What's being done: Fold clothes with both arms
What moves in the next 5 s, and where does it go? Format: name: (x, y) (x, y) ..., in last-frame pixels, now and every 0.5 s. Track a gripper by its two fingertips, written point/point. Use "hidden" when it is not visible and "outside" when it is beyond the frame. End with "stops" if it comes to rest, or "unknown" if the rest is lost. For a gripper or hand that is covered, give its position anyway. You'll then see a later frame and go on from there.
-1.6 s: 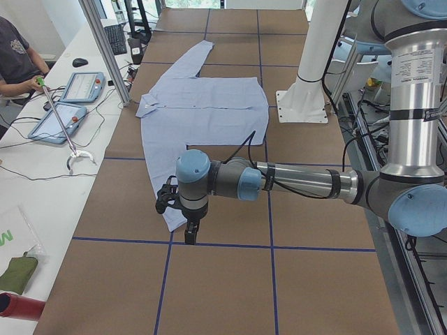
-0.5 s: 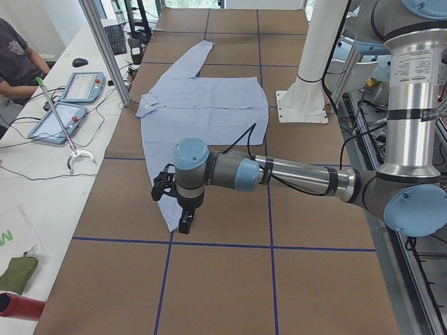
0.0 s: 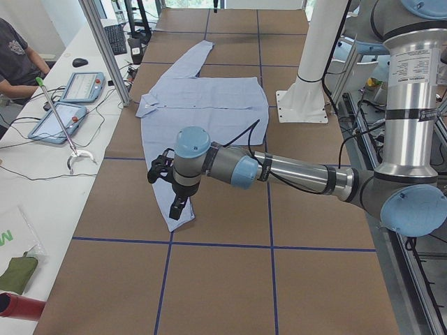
robot's right gripper: (217, 12)/(216, 8) (215, 28)/(215, 23) (212, 35)/(212, 29) (213, 40)/(213, 35) (213, 43)/(213, 38) (213, 44)/(212, 40) stops

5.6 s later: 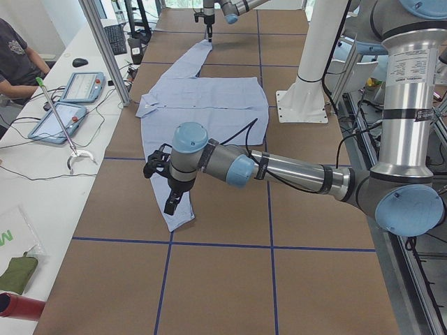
robot's left gripper: (171, 212)/(182, 191) (171, 213)/(182, 191) (172, 215)/(182, 193) (174, 218)/(184, 196) (176, 221)/(186, 198) stops
robot's right gripper: (211, 42)/(211, 42) (205, 40)/(205, 40) (193, 41)/(193, 41) (186, 51)/(186, 51) (178, 66)/(178, 66) (176, 76)/(176, 76) (178, 84)/(178, 83) (181, 88)/(181, 88) (183, 97)/(183, 97) (184, 107)/(183, 105) (187, 110)/(183, 101)

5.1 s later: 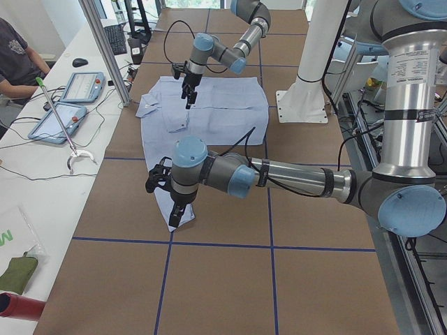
robot's left gripper: (176, 223)/(185, 201) (173, 226)/(180, 204) (182, 228)/(184, 205) (190, 224)/(188, 204) (186, 226)/(183, 208) (183, 226)/(181, 213) (182, 226)/(181, 218) (183, 226)/(181, 218) (183, 227)/(182, 220) (182, 222)/(182, 221) (184, 208)/(184, 208)
robot's right gripper: (188, 109)/(184, 100) (193, 95)/(190, 86) (202, 67)/(200, 58) (208, 45)/(205, 36) (206, 36)/(204, 27) stops

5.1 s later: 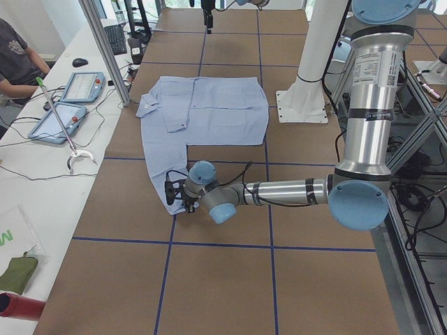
light blue shirt: (196, 124) (197, 120) (200, 117) (202, 113) stops
robot's left gripper: (184, 204)/(184, 204) (180, 165)/(180, 165) (170, 120)/(170, 119) (177, 90)/(177, 89) (178, 73)/(178, 73) (184, 68)/(184, 68) (191, 75)/(191, 75) (201, 79)/(201, 79) (207, 80)/(203, 68) (210, 89)/(206, 75) (216, 95)/(213, 81)
robot's right gripper: (210, 35)/(207, 26) (212, 34)/(209, 26) (216, 31)/(213, 23) (217, 27)/(214, 19) (218, 27)/(216, 19) (218, 27)/(216, 19) (219, 28)/(217, 19) (219, 28)/(217, 20) (218, 29)/(216, 21) (219, 38)/(218, 31) (232, 56)/(231, 49)

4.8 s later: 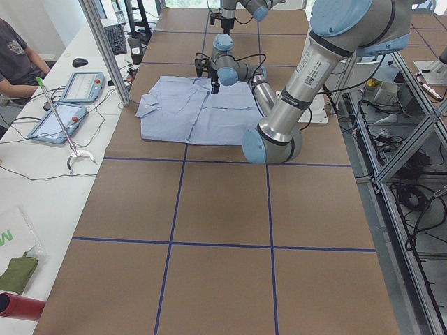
robot's left gripper: (212, 93)/(209, 79) (220, 98)/(218, 83) stops
robot's right gripper: (225, 50)/(225, 43) (242, 63)/(241, 57) (254, 73)/(253, 66) (258, 79)/(257, 72) (259, 82)/(257, 75) (258, 82)/(257, 75) (258, 81)/(257, 74) (258, 81)/(257, 76) stops

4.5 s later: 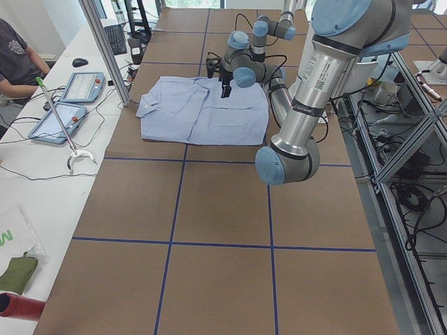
robot's left gripper: (223, 98)/(221, 82) (222, 98)/(220, 83) (225, 106)/(223, 91) (246, 126)/(242, 113) (259, 144)/(253, 132) (259, 150)/(254, 139) stops
robot's right gripper: (258, 80)/(258, 78) (257, 79)/(257, 79) (257, 77)/(257, 77) (256, 74)/(256, 74) (255, 73)/(255, 73) stops

